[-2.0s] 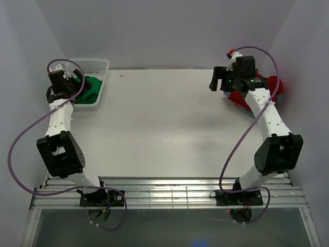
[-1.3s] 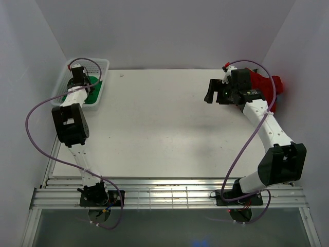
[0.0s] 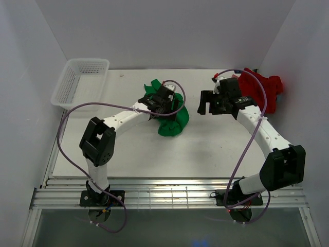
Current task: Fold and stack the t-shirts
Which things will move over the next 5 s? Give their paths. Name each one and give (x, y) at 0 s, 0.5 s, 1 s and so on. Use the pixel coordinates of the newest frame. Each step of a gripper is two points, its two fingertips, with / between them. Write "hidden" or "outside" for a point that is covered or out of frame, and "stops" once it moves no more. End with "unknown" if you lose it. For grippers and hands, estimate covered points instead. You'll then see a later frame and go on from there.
green t-shirt: (168, 109) (167, 111) (166, 112) (162, 111) (158, 111) (184, 131) (194, 136) (195, 137) (195, 137) (180, 108) (178, 116)
robot's left gripper: (159, 114)/(173, 117) (103, 100)/(118, 94) (106, 106)/(121, 100) (106, 113)/(120, 107) (104, 114)/(119, 108) (107, 119)/(122, 113) (111, 119)/(125, 113) (111, 120)/(125, 114) (111, 120)/(125, 114) (112, 114)/(126, 109) (115, 113)/(129, 107)
robot's right gripper: (198, 111)/(213, 111) (160, 108)/(173, 103) (154, 113)/(163, 109) (144, 111)/(152, 106) (148, 115)/(149, 114) (180, 135)/(180, 135) (175, 120)/(182, 117) (173, 134)/(179, 130) (176, 135)/(176, 135) (161, 64)/(161, 64) (213, 98)/(213, 98)

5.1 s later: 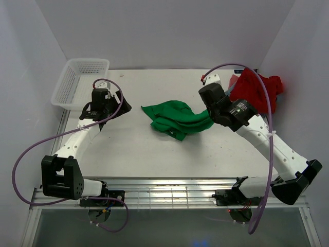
green t-shirt: (178, 119) (179, 121) (180, 121) (180, 121) (180, 121) (159, 95) (167, 70) (169, 82) (170, 103) (164, 63) (171, 79)
robot's left gripper: (118, 113)/(131, 107) (141, 122)/(153, 119) (150, 123)/(158, 121) (152, 125)/(160, 122) (155, 127)/(157, 127) (137, 76)/(137, 76) (113, 33)/(113, 33) (115, 64)/(115, 64) (125, 48)/(125, 48) (122, 31)/(122, 31) (124, 81)/(124, 81)
robot's right gripper: (217, 107)/(217, 107) (221, 120)/(221, 120) (223, 122)/(223, 122) (221, 123)/(221, 123) (220, 124)/(220, 124) (214, 102)/(214, 102) (236, 48)/(236, 48) (254, 57)/(254, 57) (240, 58)/(240, 58) (229, 42)/(229, 42) (232, 77)/(232, 77)

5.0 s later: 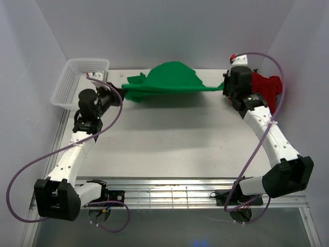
green t-shirt: (172, 82) (172, 114) (172, 117) (172, 117) (172, 117) (172, 117) (175, 116) (177, 116) (177, 116) (175, 117) (174, 114)
robot's left gripper: (126, 89)/(126, 89) (136, 138)/(139, 138) (132, 132)/(138, 131) (142, 112)/(142, 112) (137, 113)/(137, 113) (124, 115)/(124, 115) (133, 98)/(133, 98) (146, 99)/(146, 99) (139, 110)/(139, 110) (126, 116)/(126, 116) (125, 111)/(125, 111)
robot's right gripper: (229, 85)/(229, 85) (223, 121)/(223, 121) (214, 134)/(223, 132) (207, 108)/(207, 108) (205, 114)/(205, 114) (208, 115)/(208, 115) (212, 113)/(212, 113) stops

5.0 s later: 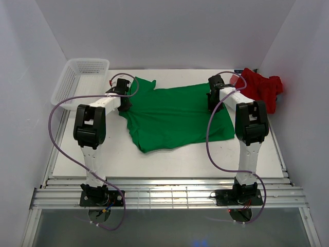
green t-shirt: (174, 114) (174, 107) (173, 107) (173, 107) (173, 107) (173, 107) (173, 107) (174, 109) (173, 114) stops
robot's left gripper: (125, 110)/(125, 110) (127, 96)/(127, 96) (126, 80)/(130, 78) (134, 92)/(143, 90) (136, 103)/(144, 101) (134, 107)/(143, 104) (134, 109)/(142, 106) (134, 111)/(142, 108) (139, 116)/(147, 114) (143, 131)/(150, 130) (142, 133)/(149, 132)
robot's right gripper: (213, 113)/(213, 113) (212, 110)/(212, 110) (187, 90)/(194, 88) (159, 127)/(165, 125) (154, 128)/(160, 127) (153, 129)/(156, 129) (151, 128)/(151, 128) (155, 155)/(155, 155) (160, 160)/(162, 158) (161, 136)/(164, 134) (170, 134)/(173, 133)

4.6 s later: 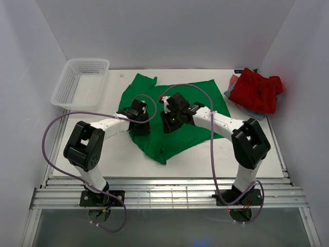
green t-shirt: (173, 114) (173, 114) (173, 114) (172, 114) (172, 114) (170, 115) (168, 118) (167, 119) stops
robot's left gripper: (143, 133)/(150, 132) (140, 134)/(147, 133) (140, 137)/(148, 136) (149, 137)/(157, 137) (154, 143)/(154, 143) (142, 155)/(142, 155) (129, 178)/(136, 176) (149, 148)/(150, 148) (147, 150)/(147, 150) (133, 161)/(133, 161) (145, 149)/(145, 149)

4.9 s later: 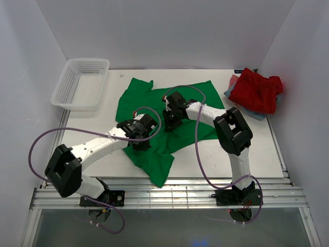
robot's left gripper: (144, 150)/(144, 150) (136, 164)/(136, 164) (137, 156)/(137, 156) (136, 121)/(136, 121) (131, 115)/(131, 115) (131, 107)/(131, 107) stops
robot's right gripper: (167, 130)/(169, 129) (167, 130)/(169, 129) (167, 130)/(170, 129) (186, 105)/(189, 104) (208, 127)/(211, 127) (214, 135)/(217, 134) (212, 139)/(215, 138) (212, 129)/(218, 128) (216, 132)/(216, 132) (217, 139)/(217, 139) (216, 162)/(221, 161)

